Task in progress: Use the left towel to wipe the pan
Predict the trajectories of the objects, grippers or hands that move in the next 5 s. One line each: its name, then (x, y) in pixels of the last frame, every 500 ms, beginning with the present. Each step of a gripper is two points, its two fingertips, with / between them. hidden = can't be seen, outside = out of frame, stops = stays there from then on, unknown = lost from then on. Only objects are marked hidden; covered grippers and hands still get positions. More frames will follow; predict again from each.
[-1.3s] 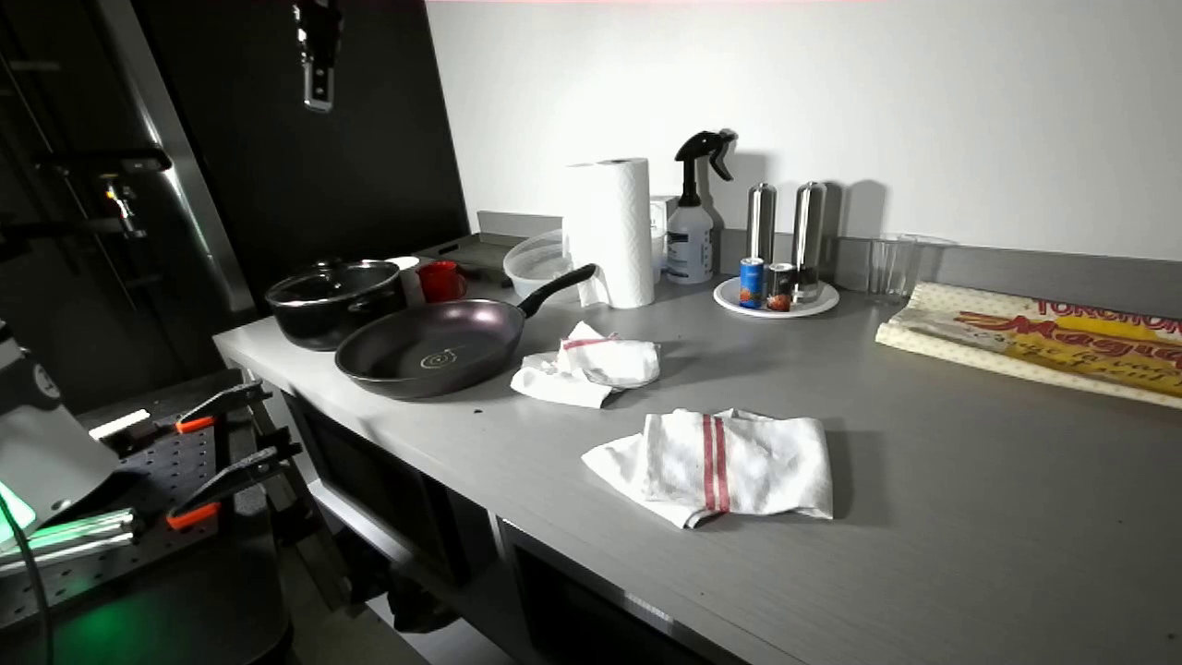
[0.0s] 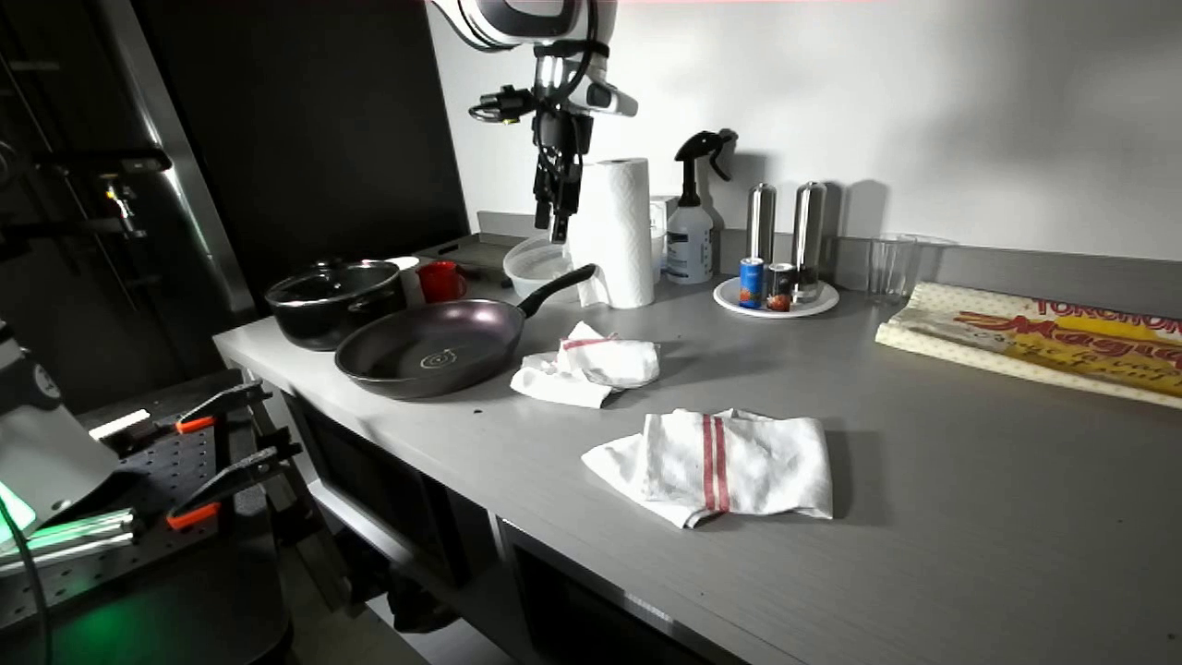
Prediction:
white towel with red stripes: (587, 368) (587, 368) (587, 368) (587, 368) (587, 367) (591, 361) (599, 327) (561, 299) (493, 282) (438, 288) (433, 317)
gripper: (558, 244)/(543, 231) (576, 284)/(564, 266) (586, 326)/(580, 307) (596, 363)/(595, 343) (606, 370)/(606, 357) (613, 353)/(612, 351) (620, 315)/(620, 312) (595, 242)/(594, 240) (519, 225)/(517, 224) (453, 254)/(451, 253) (453, 285)/(451, 284)

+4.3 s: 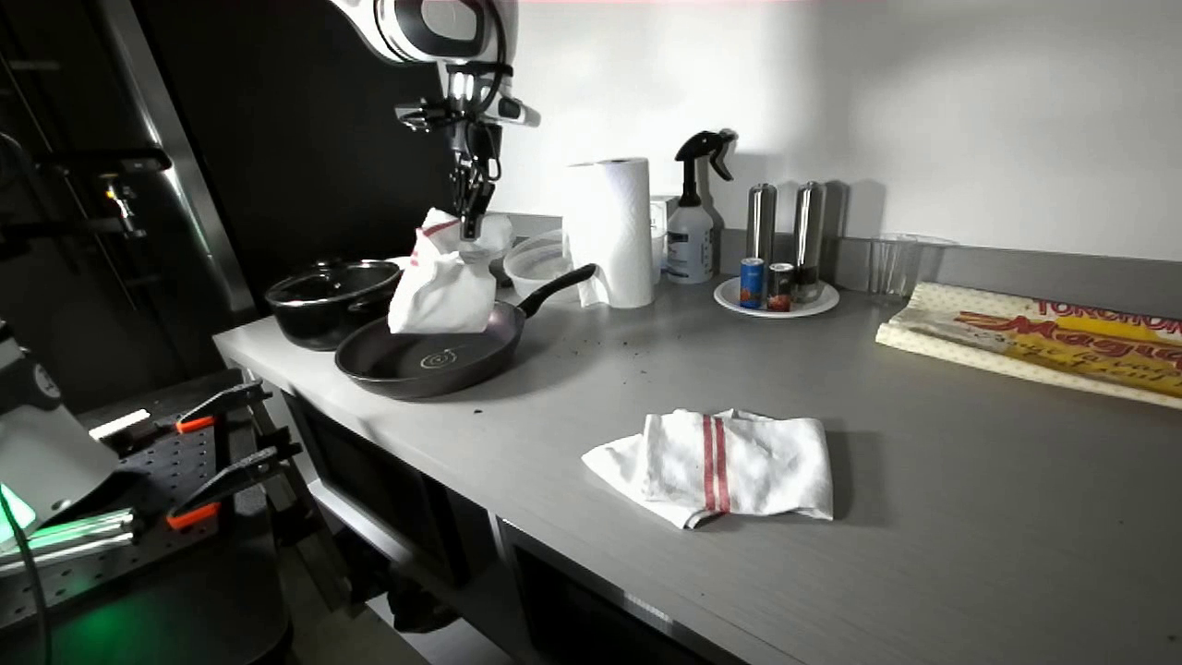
white towel with red stripes: (447, 277) (425, 310) (451, 331) (467, 344) (467, 351) (455, 355) (446, 357) (436, 357) (411, 354) (401, 349) (421, 349)
gripper: (470, 242)/(468, 240) (447, 276)/(444, 275) (472, 301)/(469, 300) (501, 346)/(497, 346) (505, 349)/(500, 350) (492, 355)/(487, 356) (488, 366)/(483, 367) (483, 366)/(479, 367) (449, 357)/(444, 358) (430, 353)/(425, 354) (470, 343)/(466, 343)

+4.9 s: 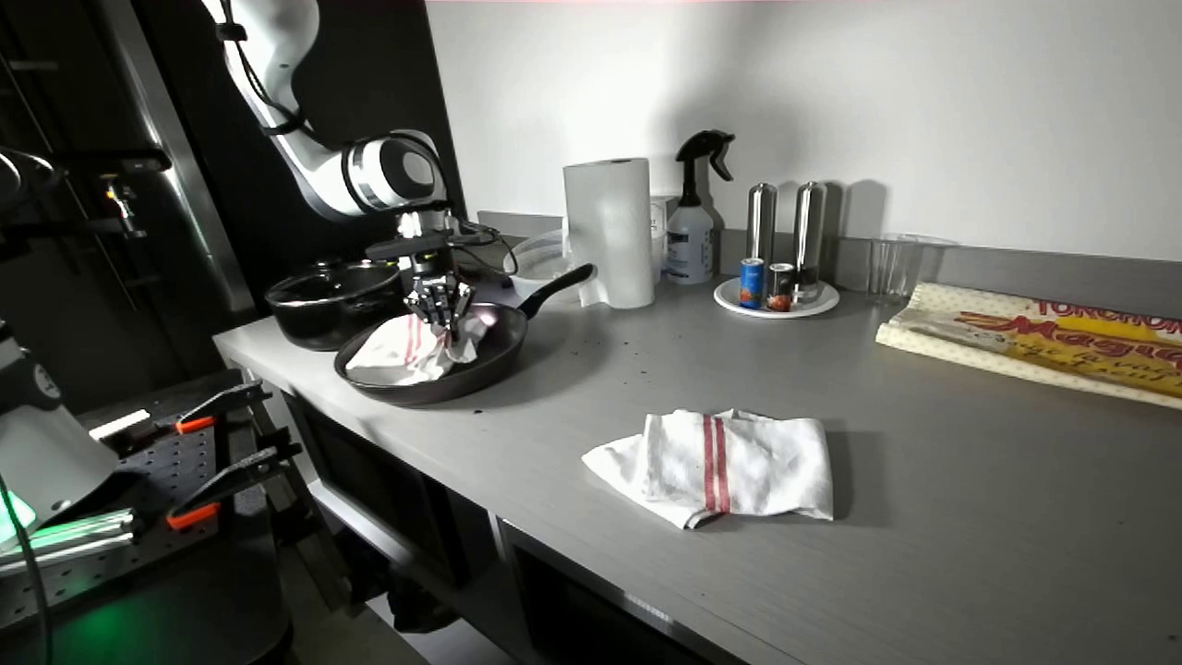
white towel with red stripes: (417, 349) (432, 348) (447, 347) (438, 343) (420, 339) (402, 350) (413, 356) (436, 353) (417, 351) (389, 346) (410, 346)
gripper: (455, 344)/(450, 345) (496, 349)/(491, 349) (498, 349)/(493, 350) (486, 341)/(482, 341) (461, 336)/(456, 337) (446, 353)/(441, 354) (460, 365)/(454, 365) (489, 351)/(483, 351) (472, 355)/(466, 355) (418, 354)/(413, 354) (438, 346)/(433, 346)

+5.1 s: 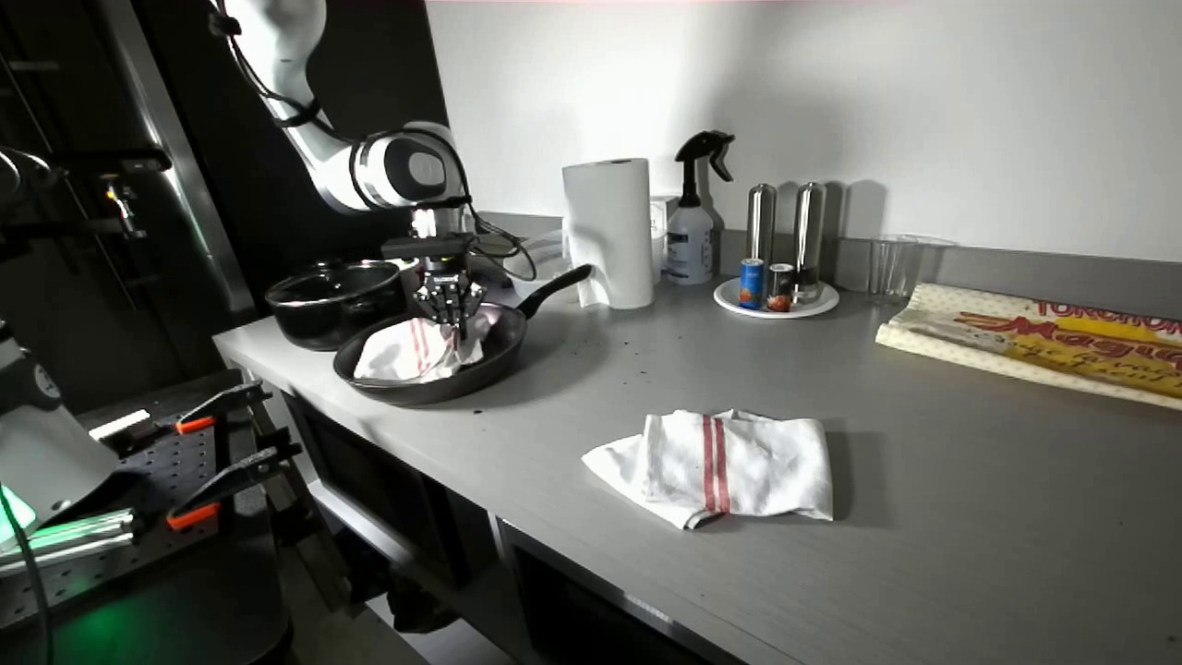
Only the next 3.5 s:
white towel with red stripes: (423, 347) (468, 340) (504, 292) (552, 291) (605, 306) (658, 322) (668, 352) (681, 372)
gripper: (459, 342)/(454, 343) (517, 330)/(512, 330) (524, 262)/(519, 263) (566, 193)/(561, 194) (628, 209)/(624, 209) (676, 281)/(671, 279) (686, 327)/(680, 324) (703, 322)/(677, 309)

